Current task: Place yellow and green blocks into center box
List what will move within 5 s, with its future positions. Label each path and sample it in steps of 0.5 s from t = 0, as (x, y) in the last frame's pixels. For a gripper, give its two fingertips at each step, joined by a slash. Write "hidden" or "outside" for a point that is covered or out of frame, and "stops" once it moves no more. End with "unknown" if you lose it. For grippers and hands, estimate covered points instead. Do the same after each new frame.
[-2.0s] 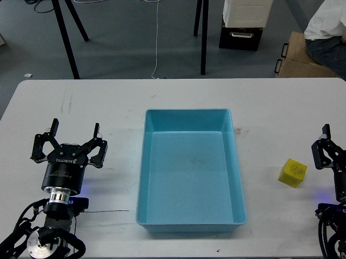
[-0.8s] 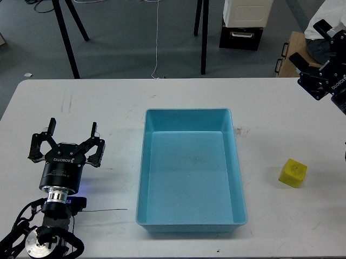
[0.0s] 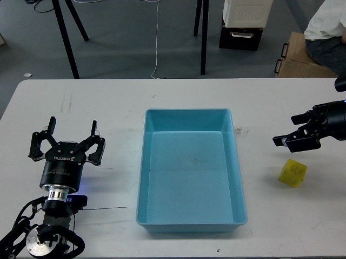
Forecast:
yellow block: (292, 173) (292, 173) (292, 173) (292, 173) (290, 174) (266, 97) (207, 127) (184, 168) (182, 172) stops
robot's left gripper: (59, 119)/(96, 123) (58, 119)/(96, 123) (58, 119)/(96, 124) (58, 120)/(95, 124) (56, 119)/(94, 123) (56, 119)/(94, 123) (37, 112)/(77, 114) (30, 110)/(70, 112) (20, 105)/(62, 108) outside/(24, 79) outside
robot's right gripper: (280, 152)/(296, 132) (296, 174)/(311, 151) (289, 182)/(302, 159) (287, 181)/(298, 163) (284, 173)/(287, 169) (265, 89)/(266, 87) (200, 131)/(200, 128) (180, 176)/(181, 160) (188, 162)/(193, 134) (130, 49)/(152, 33) outside

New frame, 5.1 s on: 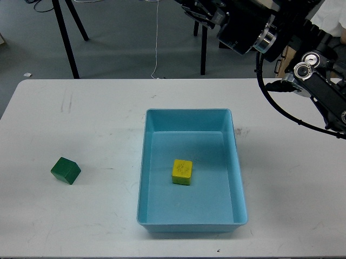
green block: (66, 171) (66, 171) (66, 171) (66, 171) (66, 171) (66, 171) (65, 171) (75, 125) (158, 95) (200, 148) (185, 162)
robot's left gripper: outside (46, 88)/(23, 80) (64, 158)/(45, 136) (64, 169)/(45, 150) (66, 171)/(46, 154) (73, 178)/(56, 163) (72, 165)/(67, 160) (77, 124)/(73, 120) (184, 88)/(181, 81) (209, 152)/(206, 144) (196, 164)/(193, 151)
robot's right gripper: outside (307, 20)/(281, 44) outside/(337, 90) outside/(343, 115) outside/(343, 117) outside/(345, 118) outside/(345, 120) outside outside outside outside

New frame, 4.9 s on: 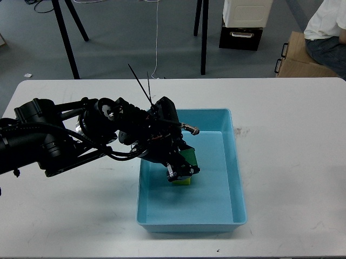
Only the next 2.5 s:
robot's left gripper: (198, 162)/(195, 151) (196, 169)/(188, 144) (207, 149)/(195, 121) (182, 52)/(168, 55) (68, 40)/(95, 65) (56, 91)/(92, 102)
robot's right gripper: outside outside outside outside/(325, 90) (339, 70)/(297, 86) (338, 107)/(298, 112)

